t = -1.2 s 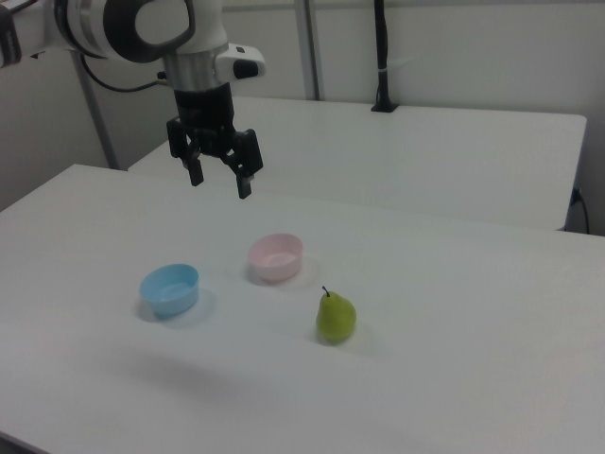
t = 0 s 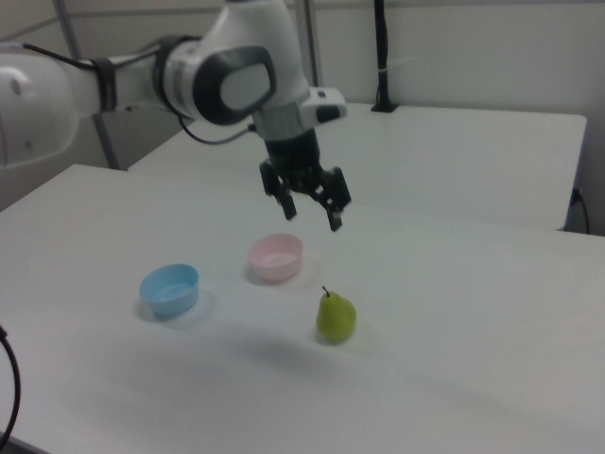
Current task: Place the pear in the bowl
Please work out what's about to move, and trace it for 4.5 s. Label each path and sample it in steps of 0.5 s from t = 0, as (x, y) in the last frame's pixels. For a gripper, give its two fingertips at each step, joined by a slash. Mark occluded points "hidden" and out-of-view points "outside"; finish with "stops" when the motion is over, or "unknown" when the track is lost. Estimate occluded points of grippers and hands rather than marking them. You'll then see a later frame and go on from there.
green pear: (336, 318) (336, 318) (338, 318) (341, 317) (319, 260) (307, 256) (297, 255) (287, 253) stops
gripper: (336, 227)/(295, 218) (353, 285)/(310, 280) (361, 311)/(319, 307) (353, 315)/(327, 313) (333, 264)/(306, 262) (290, 231)/(268, 227) (292, 252)/(272, 249) (293, 244)/(260, 240) (279, 200)/(243, 191) (240, 195)/(200, 181)

